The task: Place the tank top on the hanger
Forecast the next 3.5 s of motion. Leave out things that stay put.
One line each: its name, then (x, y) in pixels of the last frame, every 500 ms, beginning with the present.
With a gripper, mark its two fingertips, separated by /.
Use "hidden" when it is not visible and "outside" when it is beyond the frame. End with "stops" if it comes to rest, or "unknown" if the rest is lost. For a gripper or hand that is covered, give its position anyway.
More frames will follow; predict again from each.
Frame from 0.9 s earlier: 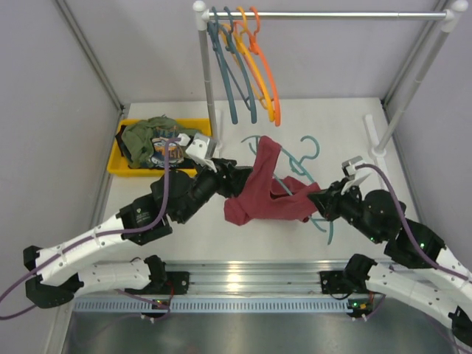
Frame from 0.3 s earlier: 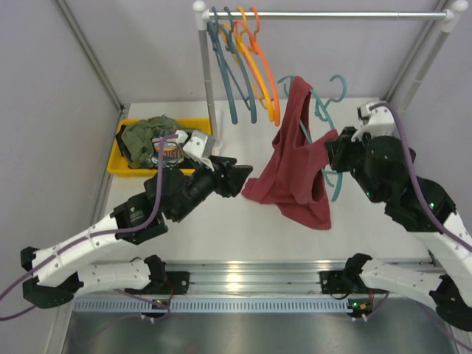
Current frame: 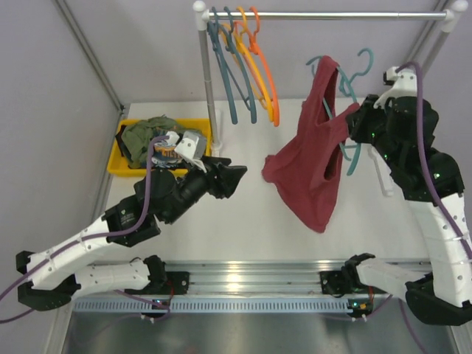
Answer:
dark red tank top: (311, 151) (338, 128) (357, 112) (363, 108) stops
teal plastic hanger: (342, 105) (371, 84) (393, 66) (396, 57) (396, 64) stops
robot's right gripper: (349, 116)/(352, 116) (376, 92)/(378, 92) (399, 78)/(401, 78) (399, 70)/(401, 70) (394, 76)/(396, 76) (392, 74)/(410, 78) (395, 82)/(420, 88) (377, 128)/(406, 135)

